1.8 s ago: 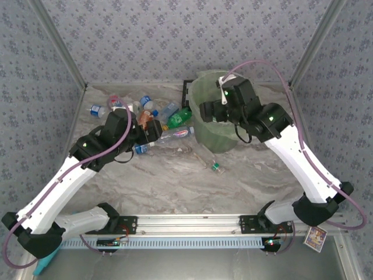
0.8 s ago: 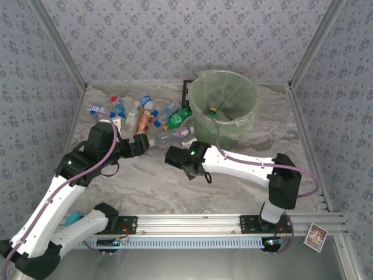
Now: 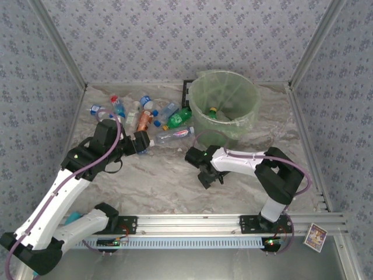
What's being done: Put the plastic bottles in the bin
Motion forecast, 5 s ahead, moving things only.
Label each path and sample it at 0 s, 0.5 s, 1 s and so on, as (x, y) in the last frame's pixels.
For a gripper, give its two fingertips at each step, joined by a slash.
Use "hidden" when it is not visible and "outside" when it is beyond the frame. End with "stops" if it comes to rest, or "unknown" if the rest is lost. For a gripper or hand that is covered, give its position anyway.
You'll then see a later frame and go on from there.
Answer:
clear bottle with green neck band: hidden hidden hidden hidden (192, 153) (205, 131) (217, 108) hidden hidden hidden (226, 110)
robot's left gripper: (120, 146)/(140, 136) (119, 145)/(139, 134) (118, 145)/(139, 134) (118, 146)/(139, 135) (117, 144)/(138, 134) (115, 142)/(136, 134) (115, 142)/(137, 137) (115, 142)/(137, 137) (116, 141)/(138, 136) (116, 147)/(137, 139) (111, 145)/(130, 132)
robot's right gripper: (210, 182)/(226, 170) (209, 180)/(223, 170) (205, 172)/(217, 165) (206, 173)/(213, 169) (193, 158)/(200, 153) (192, 126)/(201, 122) (221, 103)/(230, 103) (221, 106)/(232, 106) (213, 103)/(238, 101) (196, 104)/(221, 99) (177, 125)/(200, 115)

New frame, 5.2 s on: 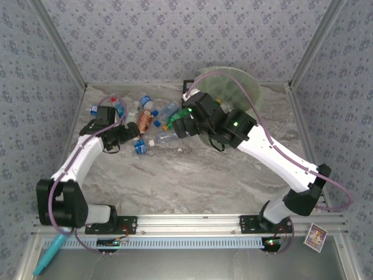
blue-label bottle with white cap: (138, 148) (138, 148) (138, 148) (144, 147) (145, 148) (144, 145) (146, 137) (175, 103) (211, 82) (222, 89) (216, 110)
robot's left gripper: (115, 144)/(132, 132) (119, 139)/(135, 128) (121, 149)/(138, 139) (125, 159)/(143, 150) (132, 156)/(147, 153) (135, 155)/(147, 153) (135, 148)/(147, 144) (162, 112)/(175, 107) (205, 87)/(218, 81) (216, 96)/(233, 88) (206, 91)/(227, 82)
robot's right gripper: (179, 123)/(202, 113) (191, 119)/(215, 109) (192, 119)/(215, 110) (187, 125)/(210, 117) (184, 132)/(207, 124) (180, 138)/(205, 131) (192, 134)/(218, 127) (237, 125)/(263, 123) (245, 132)/(270, 130) (254, 138)/(281, 136) (248, 135)/(275, 133)

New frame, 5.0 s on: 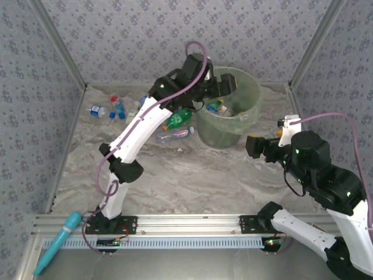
clear bottle with pink label: (174, 135) (174, 135) (174, 135) (174, 135) (175, 136) (176, 138) (177, 141) (176, 136) (174, 109) (195, 87) (224, 76)
robot's left gripper: (206, 92)/(228, 82) (170, 102)/(194, 94) (135, 125)/(155, 115) (146, 129)/(164, 122) (157, 128)/(175, 123) (161, 144)/(177, 140) (167, 149)/(179, 149) (167, 146)/(176, 145) (164, 127)/(174, 125) (189, 102)/(198, 98) (221, 91)/(231, 86)
robot's right gripper: (249, 135)/(275, 133) (235, 129)/(260, 127) (212, 127)/(236, 123) (198, 124)/(223, 118) (204, 124)/(230, 118) (204, 124)/(231, 118) (203, 127)/(229, 121) (206, 128)/(232, 121) (211, 121)/(237, 117) (228, 122)/(254, 119) (243, 126)/(269, 125)

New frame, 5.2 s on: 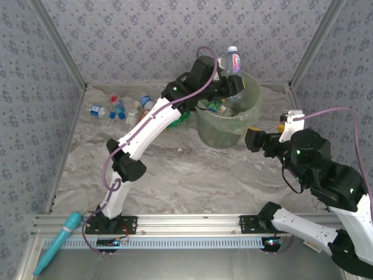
clear bottle with pink label: (234, 73) (232, 84) (230, 94) stops
orange-brown bottle: (143, 125) (143, 125) (143, 125) (143, 125) (143, 125) (143, 125) (144, 124) (144, 123) (144, 121) (143, 111) (157, 97)
robot's left gripper: (229, 90)/(239, 84) (222, 98)/(243, 88) (203, 96)/(225, 88) (145, 112)/(163, 100) (120, 134)/(138, 122) (123, 144)/(140, 135) (129, 136)/(144, 129) (139, 140)/(149, 137) (140, 138)/(146, 136) (140, 130)/(146, 127) (158, 118)/(164, 114)
robot's right gripper: (249, 128)/(275, 127) (248, 129)/(275, 128) (235, 123)/(262, 122) (200, 123)/(226, 119) (168, 119)/(194, 114) (162, 121)/(187, 113) (178, 120)/(204, 113) (183, 115)/(208, 110) (183, 115)/(207, 110) (188, 119)/(213, 114) (207, 119)/(232, 114)

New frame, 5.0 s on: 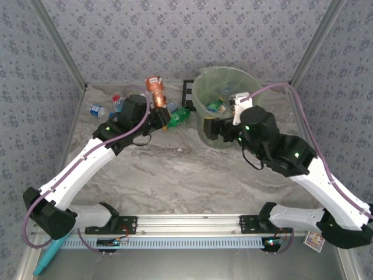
orange-brown bottle: (157, 97) (200, 82) (216, 93) (231, 104) (238, 109) hidden (237, 112) (237, 112) (237, 112) hidden hidden
square clear bottle with white label: hidden (131, 115) (131, 115) (131, 115) (131, 115) hidden hidden (131, 115) (131, 115) (135, 108) (140, 100)
robot's left gripper: (159, 118)/(165, 114) (204, 102)/(210, 98) (226, 94)/(232, 87) (223, 94)/(237, 81) (194, 94)/(209, 80) (146, 106)/(161, 89) (127, 122)/(143, 108) (114, 127)/(130, 117) (117, 125)/(134, 120) (123, 123)/(134, 121) (120, 116)/(132, 113)
robot's right gripper: (208, 119)/(233, 114) (233, 124)/(260, 120) (244, 127)/(272, 123) (245, 127)/(273, 124) (232, 122)/(259, 118) (208, 119)/(233, 114) (185, 117)/(210, 111) (175, 120)/(200, 111) (183, 119)/(209, 110) (188, 117)/(214, 110) (190, 118)/(216, 110)

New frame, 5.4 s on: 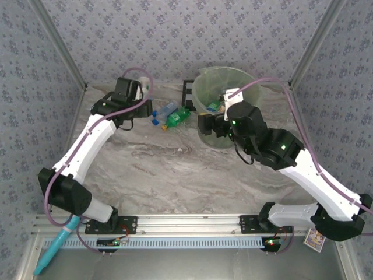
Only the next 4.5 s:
square clear bottle with white label: (143, 94) (178, 73) (207, 68) (220, 72) (221, 76) (209, 98) (206, 98) stops
robot's left gripper: (131, 108)/(144, 106) (158, 84)/(172, 89) (185, 73)/(197, 83) (199, 72)/(208, 84) (200, 71)/(210, 84) (196, 65)/(212, 84) (178, 58)/(201, 73) (119, 81)/(145, 83) (85, 111)/(104, 101) (85, 124)/(94, 110)
robot's right gripper: (203, 115)/(229, 109) (225, 116)/(253, 114) (229, 119)/(255, 117) (233, 121)/(259, 120) (235, 123)/(261, 121) (235, 123)/(261, 121) (231, 122)/(257, 120) (204, 125)/(228, 120) (170, 128)/(194, 119) (161, 127)/(184, 117)

